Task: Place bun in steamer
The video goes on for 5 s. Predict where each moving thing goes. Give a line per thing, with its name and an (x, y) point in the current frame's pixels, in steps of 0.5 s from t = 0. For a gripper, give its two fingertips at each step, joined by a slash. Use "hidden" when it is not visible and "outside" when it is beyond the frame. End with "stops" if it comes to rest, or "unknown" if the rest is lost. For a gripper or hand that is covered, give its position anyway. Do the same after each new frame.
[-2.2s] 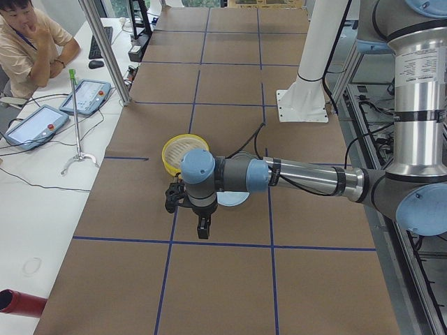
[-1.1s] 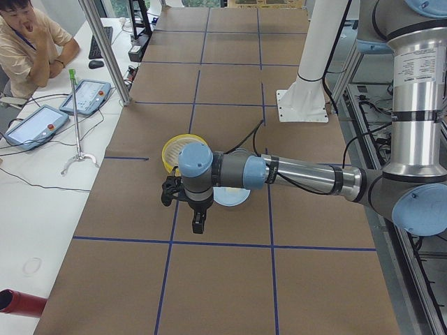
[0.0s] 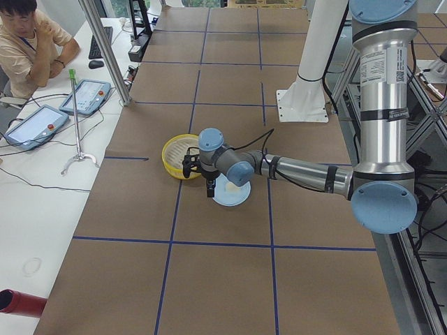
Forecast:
small white bun: (234, 187) (234, 187) (234, 187) (234, 187) (234, 187) (233, 181) (222, 168) (206, 155) (190, 152) stops
robot's left gripper: (210, 196)/(211, 178) (223, 193)/(222, 176) (229, 194)/(229, 178) (233, 196)/(233, 181) (235, 195)/(234, 184) (234, 191)/(234, 184) (222, 171)/(222, 167) (203, 159)/(203, 155) (187, 156)/(187, 152) (189, 157)/(189, 153) (192, 156)/(192, 153)

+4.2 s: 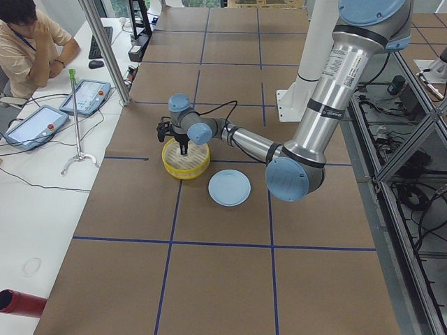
robot's left gripper: (186, 157)/(186, 153) (191, 156)/(191, 153) (192, 156)/(192, 152) (191, 158)/(191, 153) (190, 159)/(190, 155) (190, 161)/(190, 155) (190, 162)/(190, 151) (184, 158)/(185, 143) (184, 178)/(188, 160) (196, 223)/(203, 200) (214, 243)/(218, 217)

